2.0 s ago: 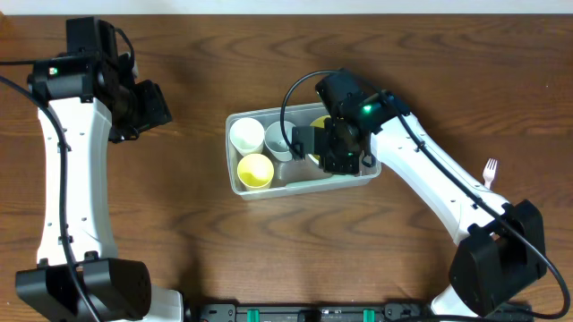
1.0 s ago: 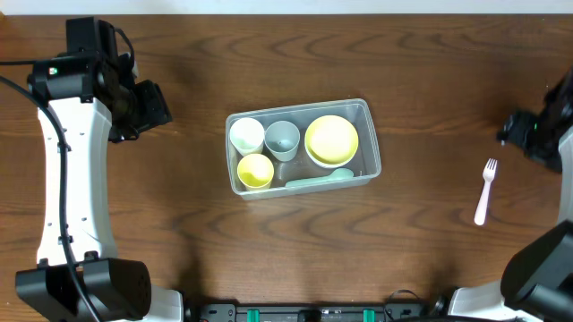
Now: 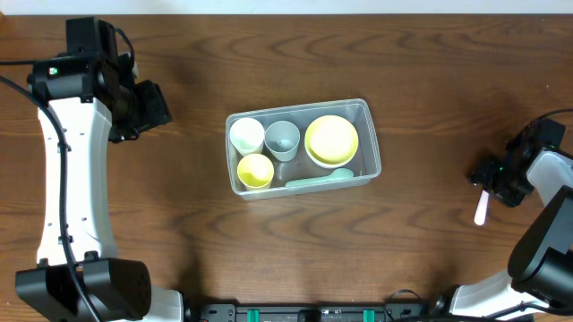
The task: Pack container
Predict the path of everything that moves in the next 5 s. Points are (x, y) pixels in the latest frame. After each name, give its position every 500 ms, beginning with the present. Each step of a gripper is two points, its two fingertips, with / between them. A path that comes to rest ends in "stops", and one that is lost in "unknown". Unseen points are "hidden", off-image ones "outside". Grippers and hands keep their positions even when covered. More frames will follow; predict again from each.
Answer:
white plastic fork: (485, 191) (483, 191) (464, 168) (424, 112) (359, 133) (331, 157) (331, 171) stops
robot's left gripper: (141, 126)/(168, 115) (141, 126)/(168, 115) (141, 126)/(168, 115) (141, 126)/(168, 115) (141, 126)/(168, 116) (141, 126)/(168, 116) (141, 126)/(168, 116) (172, 111)/(218, 109) (173, 110)/(220, 109) (172, 115)/(220, 114) (172, 117)/(220, 116)
robot's right gripper: (476, 182)/(499, 196) (484, 187)/(490, 191) (482, 183)/(485, 185) (436, 99)/(439, 99) (322, 145)/(322, 142) (324, 162)/(324, 154) (320, 168)/(323, 135) (390, 89)/(436, 74) (421, 89)/(469, 88) (381, 120)/(382, 120) (363, 172)/(364, 172)

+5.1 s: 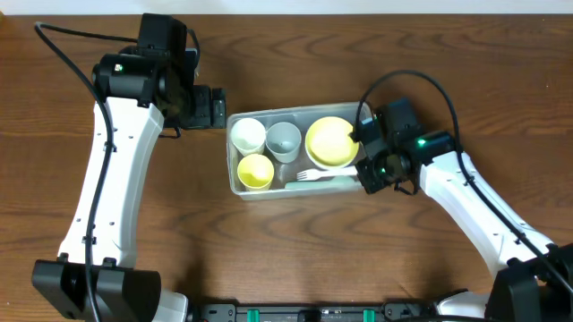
robot's left gripper: (172, 117)/(219, 116) (172, 117)/(219, 116) (172, 113)/(220, 112) (164, 120)/(215, 120) (151, 190)/(203, 190) (146, 210)/(198, 207) stops
robot's right gripper: (365, 179)/(366, 179) (361, 170)/(363, 169) (414, 83)/(456, 82) (437, 103)/(484, 107) (435, 171)/(487, 180) (433, 181)/(483, 190) (433, 182)/(483, 191) (430, 195)/(480, 203) (415, 176)/(464, 175) (410, 180)/(458, 176) (410, 180)/(458, 176)

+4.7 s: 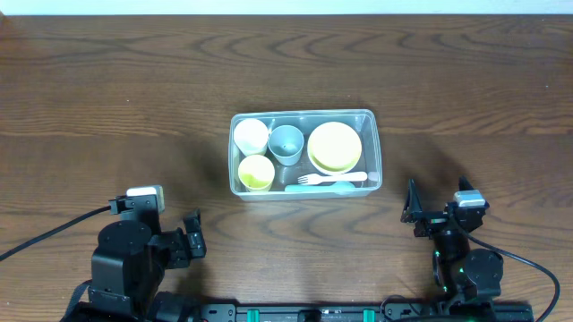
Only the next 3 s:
robot's left gripper: (146, 212)/(197, 209) (146, 213)/(197, 210) (142, 226)/(190, 216) (148, 190)/(195, 186) (144, 182)/(194, 181) stops

